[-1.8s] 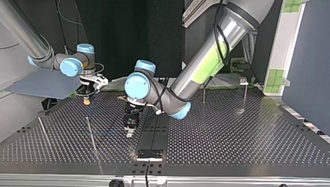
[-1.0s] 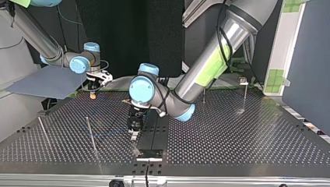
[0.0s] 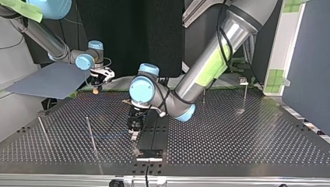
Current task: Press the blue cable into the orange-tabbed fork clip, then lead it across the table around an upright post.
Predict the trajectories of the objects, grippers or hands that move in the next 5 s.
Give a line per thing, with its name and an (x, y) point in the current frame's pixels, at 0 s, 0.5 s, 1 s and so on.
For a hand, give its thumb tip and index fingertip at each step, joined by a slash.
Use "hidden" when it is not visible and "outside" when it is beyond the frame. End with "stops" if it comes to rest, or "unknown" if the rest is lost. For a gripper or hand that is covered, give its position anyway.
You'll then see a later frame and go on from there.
blue cable: (120, 134) (117, 131) (115, 128) (114, 129) (114, 128) (114, 127) (114, 126) (114, 125) stops
robot's left gripper: (133, 136) (133, 136) (132, 135) (131, 134) (131, 134) (130, 126) (131, 116) (133, 112) (136, 112) stops
robot's right gripper: (98, 90) (99, 84) (96, 83) (96, 80) (94, 81) stops

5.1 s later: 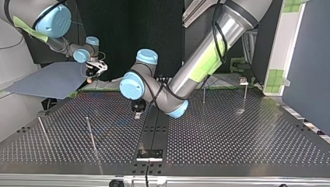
blue cable: (117, 124) (117, 124) (117, 124) (117, 124) (117, 124) (117, 124) (117, 124) (117, 124) (126, 101) (144, 90) (147, 87)
human hand: outside outside outside outside outside outside (9, 66)/(21, 80) (82, 113)/(91, 117) (86, 106)/(89, 102) (56, 93)/(64, 97) outside

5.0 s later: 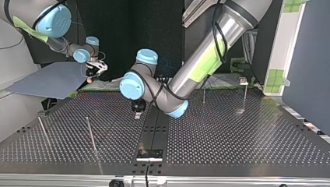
robot's right gripper: (91, 79) (91, 79) (91, 79) (91, 79) (91, 79) (91, 79) (95, 75) stops

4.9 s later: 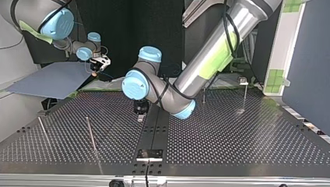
robot's left gripper: (140, 116) (129, 120) (119, 117) (110, 115) (104, 112) (114, 110) (127, 107) (136, 110) (132, 110) (128, 110) (127, 109)
robot's right gripper: (96, 73) (96, 73) (96, 73) (102, 77) (100, 80) (101, 80) (102, 80) stops

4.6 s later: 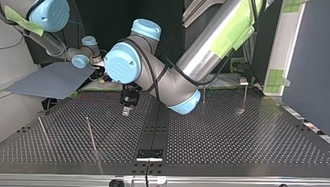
blue cable: (148, 87) (148, 87) (148, 88) (148, 88) (146, 90) (144, 91) (142, 93) (138, 95) (133, 97) stops
robot's left gripper: (127, 109) (127, 109) (128, 109) (127, 109) (127, 108) (123, 104) (123, 104) (123, 104) (123, 103) (120, 101) (113, 96)
robot's right gripper: (104, 79) (104, 79) (104, 80) (100, 84) (95, 88) (93, 91) (84, 98) (75, 99) (61, 103) (58, 104) (56, 108)

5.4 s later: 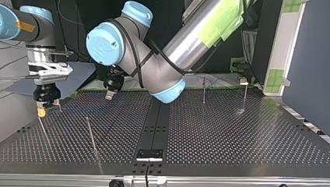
blue cable: (129, 99) (130, 99) (130, 99) (131, 99) (132, 99) (132, 99) (132, 99) (132, 101) (131, 106) (130, 113) (129, 120)
robot's left gripper: (110, 93) (112, 95) (104, 101) (99, 110) (91, 111) (90, 112) (106, 113) (109, 114) (111, 121) (112, 129) (120, 132)
robot's right gripper: (48, 111) (48, 110) (52, 110) (58, 110) (59, 110) (60, 110) (60, 110) (60, 110) (58, 117) (51, 125) (49, 130)

